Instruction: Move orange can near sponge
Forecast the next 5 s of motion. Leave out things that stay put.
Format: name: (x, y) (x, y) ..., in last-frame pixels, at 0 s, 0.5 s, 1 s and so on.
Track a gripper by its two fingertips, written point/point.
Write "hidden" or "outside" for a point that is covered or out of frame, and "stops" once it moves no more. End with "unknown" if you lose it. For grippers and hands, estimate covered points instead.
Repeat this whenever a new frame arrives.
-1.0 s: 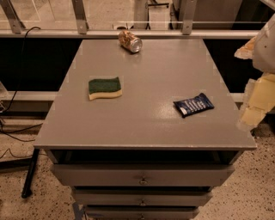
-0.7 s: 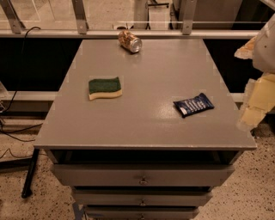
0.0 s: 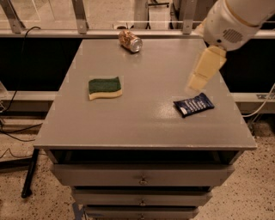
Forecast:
orange can: (130, 42) (130, 42) (130, 42) (130, 42) (130, 42) (130, 42) (130, 42) (130, 42) (129, 42) (130, 40) (127, 37)
robot gripper with yellow fingers: (189, 92)/(195, 31) (161, 70)/(177, 21) (153, 66)/(172, 22) (142, 62)/(163, 23) (131, 57)/(151, 25) (124, 53)/(142, 27) (121, 54)/(135, 30) (119, 53)/(132, 31) (123, 49)/(130, 37) (125, 47)/(133, 35) (124, 44)/(131, 33)

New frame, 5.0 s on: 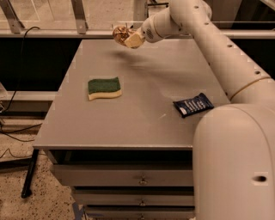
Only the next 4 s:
orange can: (127, 37) (119, 49) (113, 62) (115, 71) (119, 74) (121, 76) (122, 76) (122, 76) (123, 75)
robot gripper with yellow fingers: (124, 44)/(131, 33) (121, 57)/(126, 43) (118, 70)/(122, 52) (121, 79)/(123, 61) (126, 83)/(127, 64) (130, 87)/(130, 63) (136, 90)/(135, 53) (147, 85)/(148, 39) (167, 65)/(177, 17)

